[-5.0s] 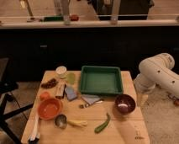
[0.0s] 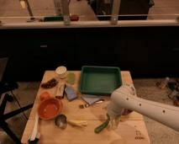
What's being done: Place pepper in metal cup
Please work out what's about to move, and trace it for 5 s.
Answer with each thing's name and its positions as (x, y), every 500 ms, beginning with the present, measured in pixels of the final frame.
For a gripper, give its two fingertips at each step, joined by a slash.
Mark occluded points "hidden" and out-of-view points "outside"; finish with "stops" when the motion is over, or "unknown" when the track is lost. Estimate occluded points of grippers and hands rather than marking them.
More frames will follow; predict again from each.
robot's right gripper: (113, 129)/(103, 109) (112, 130)/(102, 111) (114, 132)/(103, 113) (116, 133)/(105, 114) (117, 134)/(106, 115) (119, 135)/(107, 116) (121, 136)/(108, 117) (123, 137)/(110, 118) (121, 137)/(107, 119) (118, 137)/(103, 119) (115, 136)/(101, 119)

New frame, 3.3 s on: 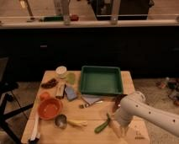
green pepper: (103, 125) (103, 125) (103, 125) (103, 125) (103, 125) (100, 125) (96, 124) (93, 124) (89, 124) (86, 123) (82, 123)
robot's right gripper: (122, 137)/(109, 117) (121, 137)/(108, 118) (119, 137)/(105, 119) (116, 136)/(101, 119) (115, 135)/(100, 118) (110, 130)/(104, 123) (108, 127)/(107, 126) (110, 128)/(109, 127) (109, 126)/(108, 125) (108, 124)/(107, 123) (102, 121)/(101, 120)

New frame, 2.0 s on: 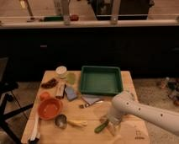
green pepper: (103, 125) (100, 125) (96, 124) (93, 124) (89, 124) (86, 123) (82, 123) (79, 123) (75, 122) (72, 122) (67, 122)
robot's right gripper: (115, 135)/(100, 118) (110, 130)/(104, 123) (108, 127)/(107, 126) (110, 128)/(109, 127) (109, 126)/(108, 125) (108, 124)/(107, 123) (102, 121)/(101, 120) (94, 119)/(93, 118) (86, 118)/(85, 117) (80, 118)/(79, 118) (72, 118)/(71, 118)

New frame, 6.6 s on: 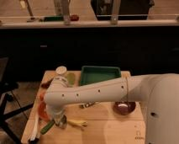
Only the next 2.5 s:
green pepper: (50, 125) (49, 126) (49, 126) (50, 125) (53, 123) (56, 121)
robot's right gripper: (54, 122)/(52, 121) (52, 123)/(51, 122) (52, 123)/(51, 123) (54, 122)/(53, 122) (57, 121)/(56, 120) (60, 119)/(59, 118)

